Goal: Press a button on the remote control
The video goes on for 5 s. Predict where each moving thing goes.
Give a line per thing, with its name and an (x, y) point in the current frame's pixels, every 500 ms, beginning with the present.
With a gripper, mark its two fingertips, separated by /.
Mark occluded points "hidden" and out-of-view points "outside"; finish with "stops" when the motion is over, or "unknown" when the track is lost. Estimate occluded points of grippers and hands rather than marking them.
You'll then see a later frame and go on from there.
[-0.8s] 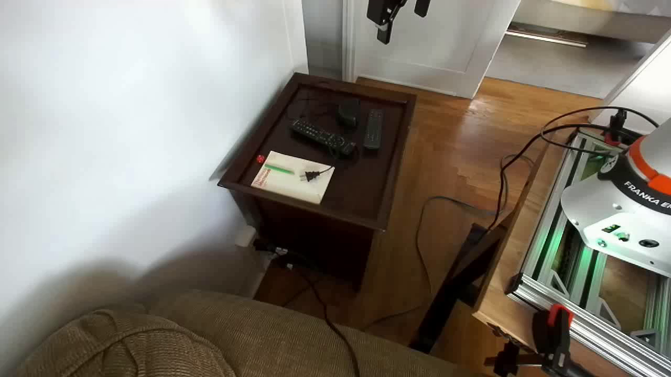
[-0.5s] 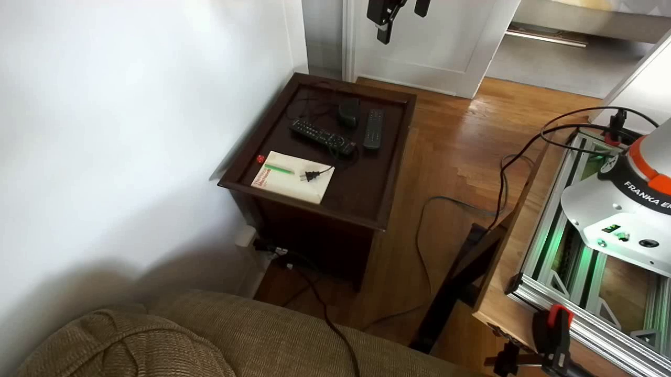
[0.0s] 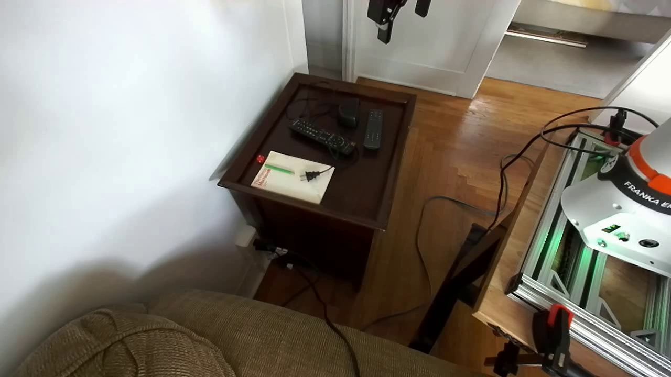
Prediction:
gripper: (418, 14)/(385, 39) (412, 26)/(380, 41) (391, 51)/(373, 61) (369, 69)/(366, 71) (358, 79)/(358, 79) (358, 75)/(357, 76) (353, 87)/(352, 87) (349, 98)/(349, 98) (347, 100)/(347, 101) (342, 101)/(342, 101) (341, 103)/(340, 104)

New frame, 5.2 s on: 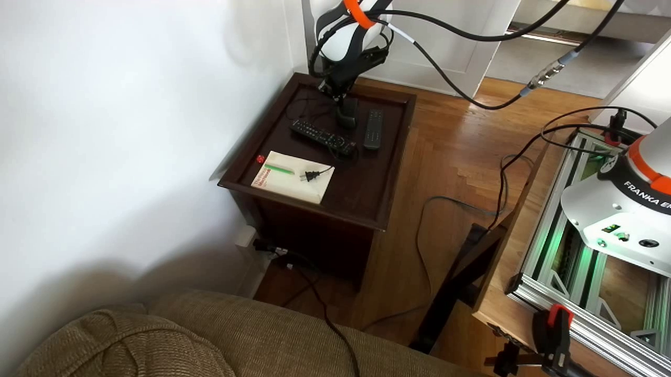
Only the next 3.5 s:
gripper: (340, 104)/(340, 104) (340, 104)/(340, 104) (340, 104)/(340, 104) (341, 103)/(341, 103) (343, 90)/(342, 90) (332, 78)/(332, 78) (338, 77)/(334, 79) (356, 63)/(338, 76)

